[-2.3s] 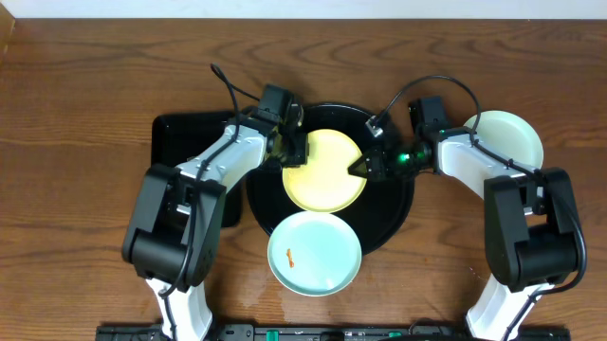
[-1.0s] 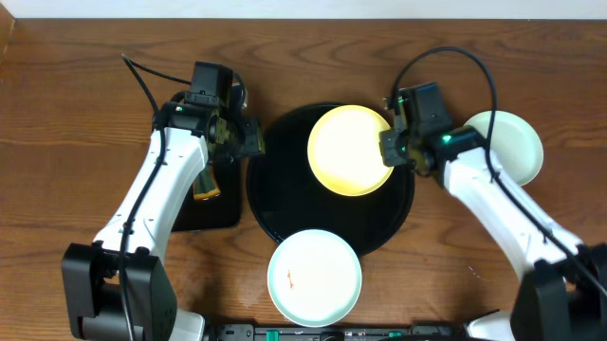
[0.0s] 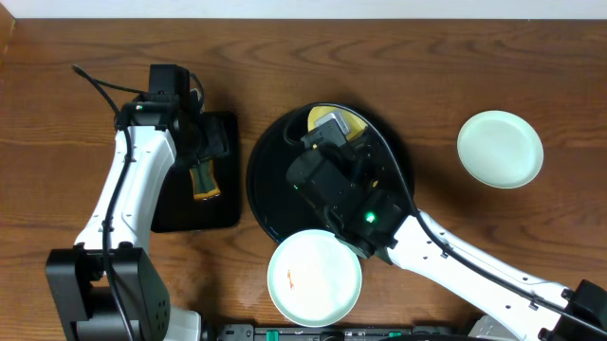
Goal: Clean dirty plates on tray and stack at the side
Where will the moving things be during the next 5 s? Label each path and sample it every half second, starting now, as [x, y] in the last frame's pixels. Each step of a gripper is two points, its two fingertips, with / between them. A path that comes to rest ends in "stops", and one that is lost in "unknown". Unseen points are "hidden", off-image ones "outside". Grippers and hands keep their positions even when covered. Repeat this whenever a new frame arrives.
yellow plate: [345, 150] [347, 147] [349, 146] [412, 131] [495, 139] [497, 145] stops
pale green plate: [314, 278] [314, 278] [314, 278] [314, 278] [314, 278] [314, 278] [314, 278] [320, 266] [325, 213] [325, 162] [327, 156]
robot's right gripper: [370, 129]/[370, 129] [372, 128]/[372, 128] [377, 129]/[377, 129] [471, 127]/[471, 127] [538, 163]/[538, 163] [487, 134]/[505, 147] [345, 224]/[365, 210] [347, 237]/[347, 237] [357, 167]/[357, 167] [366, 158]/[385, 150] [352, 146]/[359, 146]

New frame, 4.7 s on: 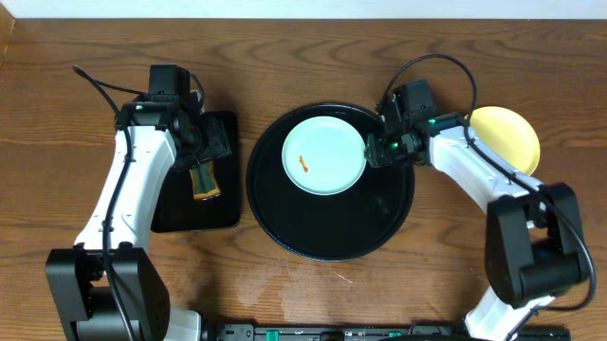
pale green plate: [324, 155] [329, 156] [334, 158] [335, 160] stops
green and yellow sponge: [204, 178] [204, 178] [204, 178] hidden [205, 189] [205, 191] [205, 196] [206, 199] [238, 156] [273, 131] [313, 136]
black rectangular tray: [195, 171] [195, 171] [195, 171] [195, 171] [195, 177] [196, 183] [197, 186] stops
robot's left gripper: [199, 154]/[227, 147] [199, 157]/[227, 150] [196, 179]/[220, 172] [202, 187]/[207, 185] [196, 184]/[211, 180] [202, 173]/[204, 172] [187, 180]/[210, 174] [204, 200]/[214, 197] [209, 172]/[211, 171] [279, 135]/[281, 135] [312, 138]/[314, 138]
robot's right gripper: [364, 154]/[381, 153] [357, 152]/[357, 152] [374, 158]/[374, 158] [374, 158]/[374, 158] [374, 158]/[374, 158] [374, 158]/[374, 158] [374, 158]/[374, 158] [374, 159]/[374, 159] [374, 156]/[374, 156] [375, 158]/[381, 158] [376, 153]/[376, 153]

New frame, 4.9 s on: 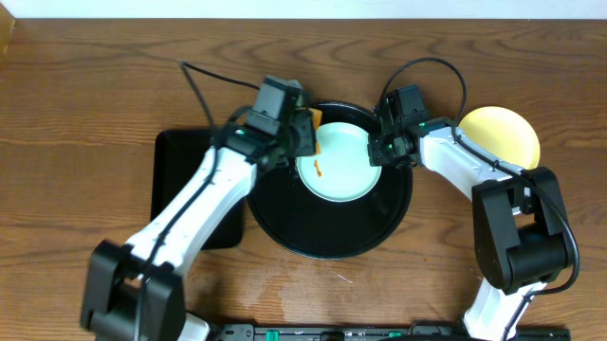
pale green plate: [339, 162] [340, 162] [339, 162] [330, 162] [329, 162] [328, 162] [328, 162] [328, 162] [329, 166] [326, 172] [323, 179]
green and yellow sponge: [309, 133] [337, 158] hidden hidden [322, 154] [290, 158] [214, 171] [202, 182] hidden hidden hidden
robot's left gripper: [307, 135]/[309, 135] [340, 162]/[342, 162] [304, 154]/[306, 154] [282, 139]/[284, 139] [316, 146]/[317, 146] [296, 159]/[297, 159] [201, 163]/[204, 162] [221, 159]/[234, 155] [294, 163]/[295, 162] [303, 163]/[304, 163] [300, 160]/[302, 160]
robot's right gripper: [376, 153]/[376, 153] [377, 156]/[377, 156] [376, 158]/[376, 158] [368, 161]/[368, 161] [368, 161]/[368, 161] [368, 161]/[368, 161] [369, 161]/[369, 161] [368, 161]/[368, 161] [368, 162]/[368, 162] [358, 168]/[362, 168] [349, 165]/[349, 165]

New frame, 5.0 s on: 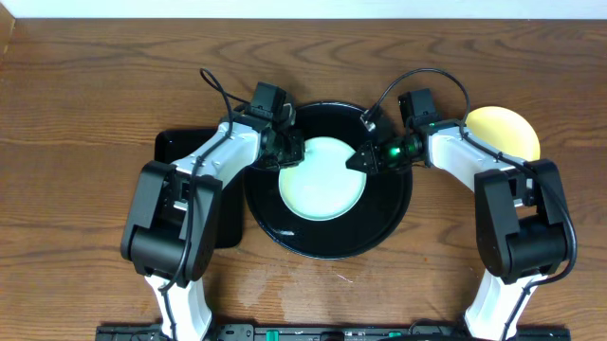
pale green plate: [322, 178] [329, 175] [346, 149] [345, 147] [342, 147] [343, 147] [343, 145] [379, 140] [437, 134] [496, 128] [496, 142]
robot's left gripper: [300, 159]/[301, 159] [296, 166]/[304, 165] [271, 145]/[284, 144] [260, 149]/[277, 147] [255, 151]/[273, 149] stops
robot's right gripper: [348, 165]/[348, 165] [362, 157]/[363, 157] [387, 128]/[387, 128] [377, 124]/[377, 124] [363, 124]/[363, 124] [365, 125]/[365, 125] [366, 124]/[366, 124] [374, 121]/[374, 121] [451, 120]/[451, 120] [532, 154]/[532, 154] [528, 142]/[544, 161]

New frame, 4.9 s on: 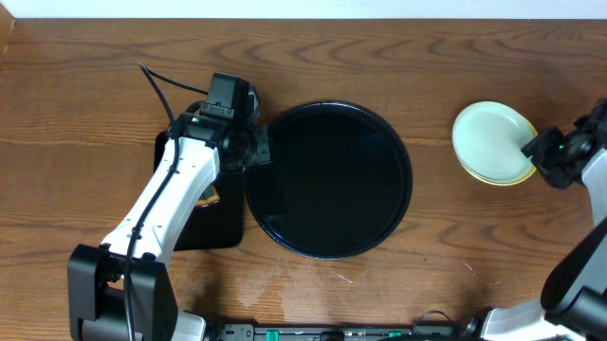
robot's left gripper: [253, 151]/[273, 149] [253, 153]/[273, 151] [221, 151]/[242, 147] [189, 168]/[212, 162] [183, 169]/[207, 163] [176, 171]/[213, 161] stops
robot's right gripper: [524, 148]/[538, 165] [458, 118]/[478, 127] [384, 145]/[405, 140] [368, 150]/[405, 138] [366, 151]/[405, 138] [365, 151]/[404, 137] [365, 151]/[404, 137] [365, 151]/[404, 137] [365, 151]/[404, 137] [365, 151]/[404, 137] [369, 156]/[409, 143]

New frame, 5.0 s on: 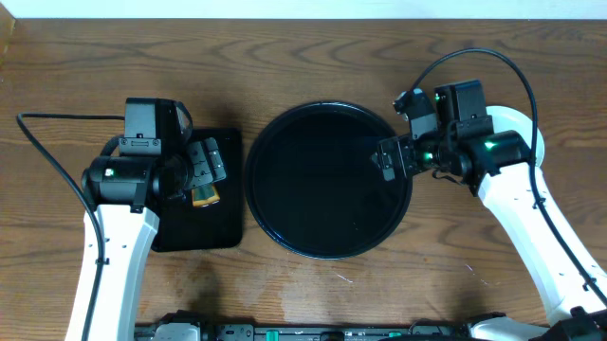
robot's left gripper: [172, 172]/[218, 160] [172, 172]/[218, 160] [171, 172]/[217, 160] [171, 172]/[217, 160] [171, 172]/[217, 160] [171, 172]/[217, 160] [142, 160]/[193, 146] [137, 188]/[187, 178] [154, 198]/[199, 189] stops
robot's right gripper: [369, 156]/[409, 143] [414, 155]/[466, 126] [432, 208]/[487, 186] [424, 208]/[476, 191] [422, 204]/[474, 188] stops

